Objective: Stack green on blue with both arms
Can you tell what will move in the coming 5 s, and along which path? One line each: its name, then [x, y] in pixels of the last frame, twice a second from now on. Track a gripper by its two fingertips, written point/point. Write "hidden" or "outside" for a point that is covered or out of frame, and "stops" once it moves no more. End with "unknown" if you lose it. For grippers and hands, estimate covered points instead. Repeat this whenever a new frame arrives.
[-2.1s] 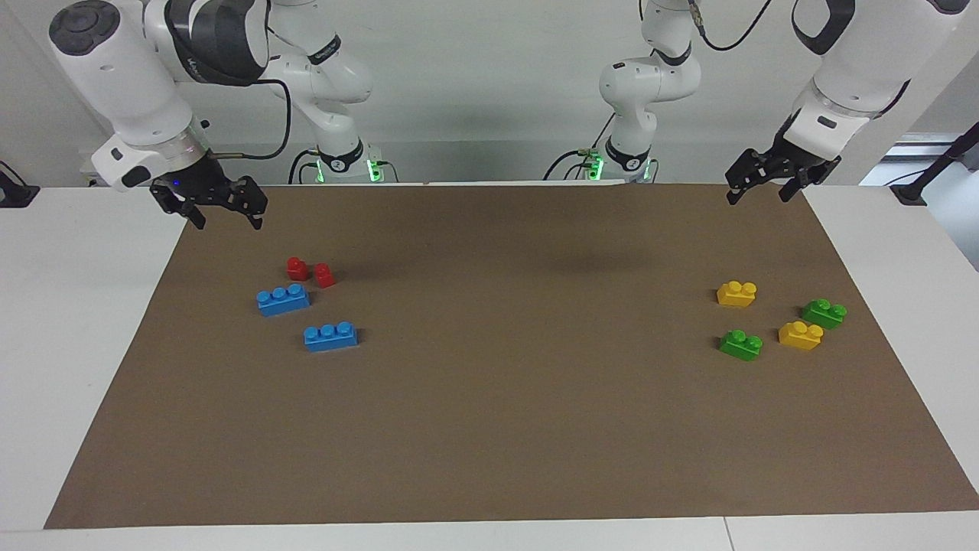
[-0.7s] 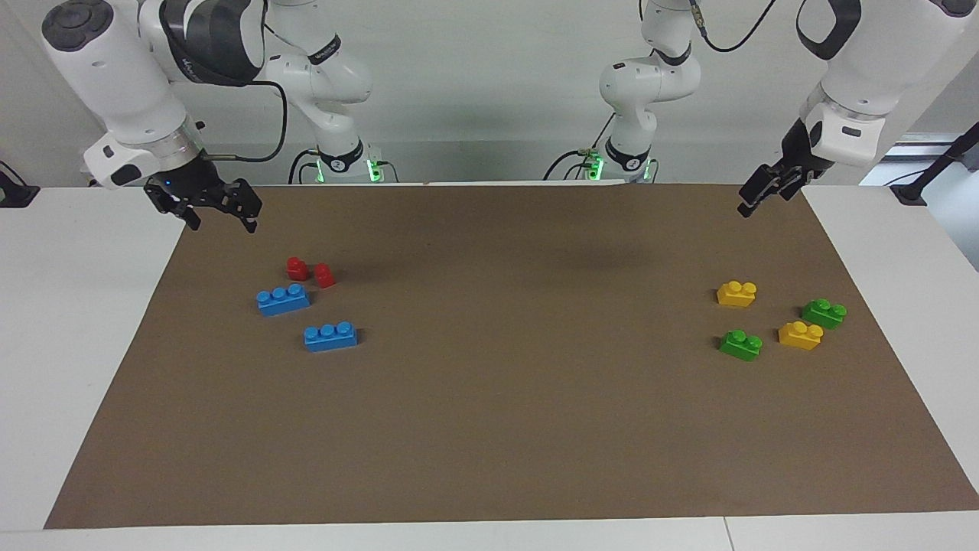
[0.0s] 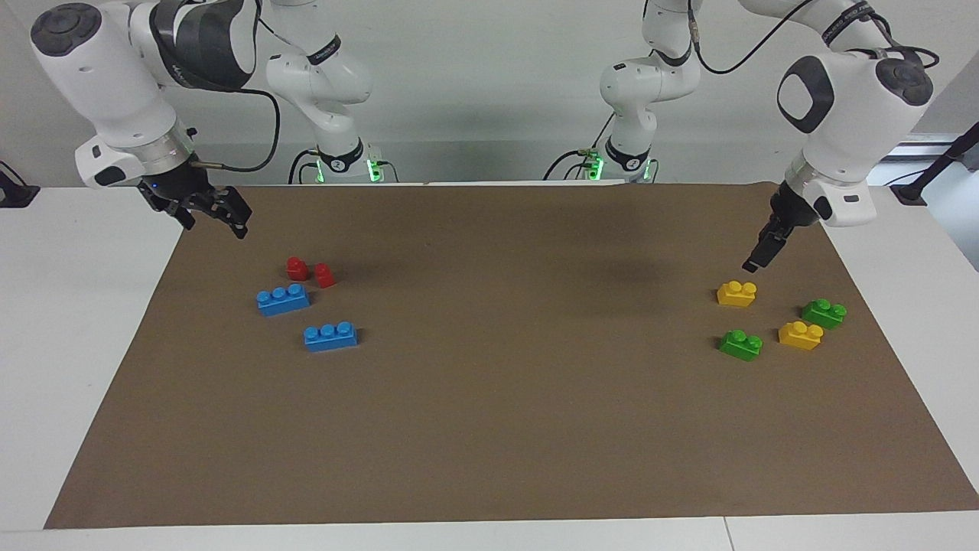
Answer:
long blue brick: [330, 337] [330, 337] [330, 337] [330, 337] [330, 337] [330, 337] [330, 337] [331, 336] [335, 331] [367, 312] [447, 300]
green brick: [740, 344] [740, 344] [740, 344] [740, 344] [740, 344] [740, 344] [740, 344] [740, 341] [736, 334] [703, 297] [662, 275]
robot's left gripper: [752, 266]/[767, 236] [767, 310]/[772, 277] [766, 336]/[767, 302] [758, 353]/[758, 320] [751, 358]/[751, 324] [751, 359]/[749, 324] [750, 357]/[748, 327] [748, 351]/[747, 338] [746, 345]/[745, 332] [715, 306]/[713, 293] [666, 284]/[663, 270]
robot's right gripper: [193, 225]/[242, 233] [223, 243]/[243, 273] [272, 272]/[271, 310] [298, 294]/[298, 332] [306, 308]/[310, 345] [306, 316]/[312, 351] [309, 322]/[314, 356] [314, 325]/[317, 357] [324, 334]/[325, 347] [354, 313]/[356, 326] [440, 299]/[440, 313]

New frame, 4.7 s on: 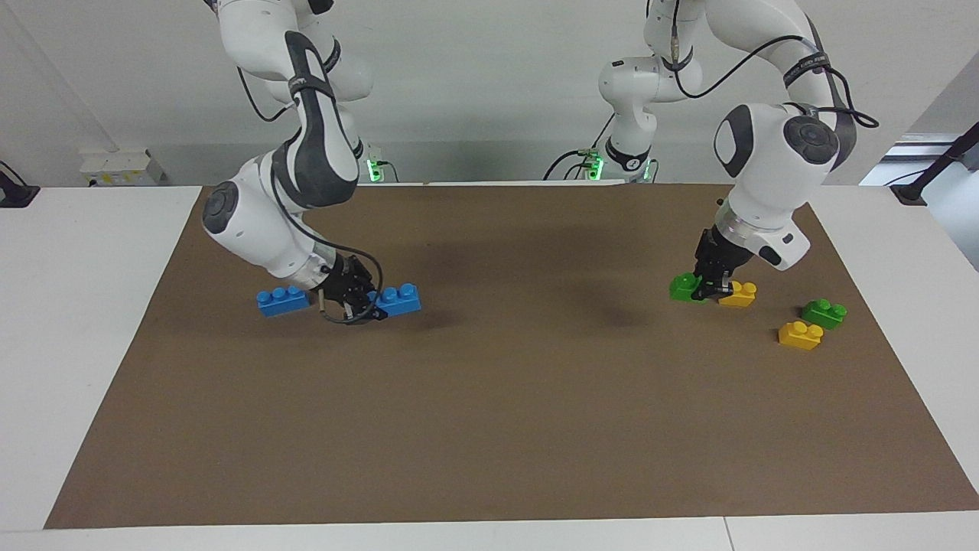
long blue brick: [395, 302] [477, 299] [503, 300] [508, 300] [513, 300] stops
green brick: [688, 288] [647, 268] [601, 255] [579, 261] [557, 268] [536, 275] [534, 279] [532, 284] stops
robot's left gripper: [699, 298]/[697, 284] [658, 277]/[654, 263] [611, 263]/[606, 250] [574, 260]/[569, 248] [557, 267]/[553, 255] [542, 282]/[539, 270] [541, 289]/[537, 277] [534, 291]/[532, 280] [532, 296]/[530, 285] [533, 302]/[530, 281] [550, 305]/[545, 274]
robot's right gripper: [384, 302]/[385, 316] [466, 298]/[465, 311] [491, 299]/[491, 312] [502, 300]/[502, 313] [504, 302]/[504, 315] [510, 300]/[510, 312] [510, 299]/[510, 311] [510, 299]/[510, 311] [510, 298]/[510, 310] [507, 297]/[507, 312] [495, 289]/[493, 322]

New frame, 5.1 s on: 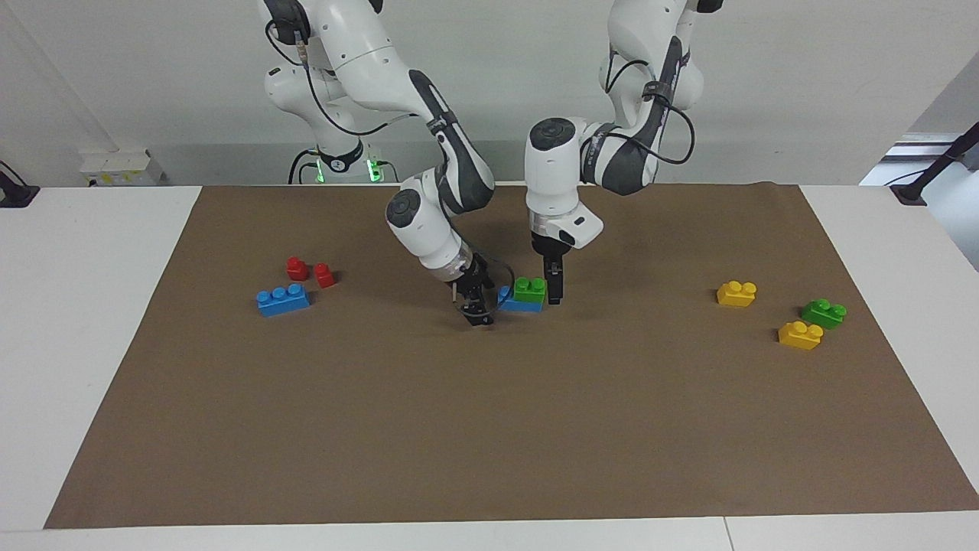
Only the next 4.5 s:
robot's left gripper: [556, 304]/[552, 273] [595, 306]/[592, 273] [653, 318]/[660, 284] [684, 316]/[708, 288] [691, 297]/[730, 281] [713, 261]/[758, 250] [733, 221]/[782, 212] [734, 214]/[782, 209] stops
robot's right gripper: [490, 290]/[488, 323] [412, 288]/[423, 321] [326, 271]/[358, 291] [316, 270]/[350, 287] [292, 275]/[332, 287] [261, 279]/[305, 284] [237, 274]/[286, 278] [207, 241]/[255, 247] [200, 226]/[249, 232] [199, 210]/[248, 216]

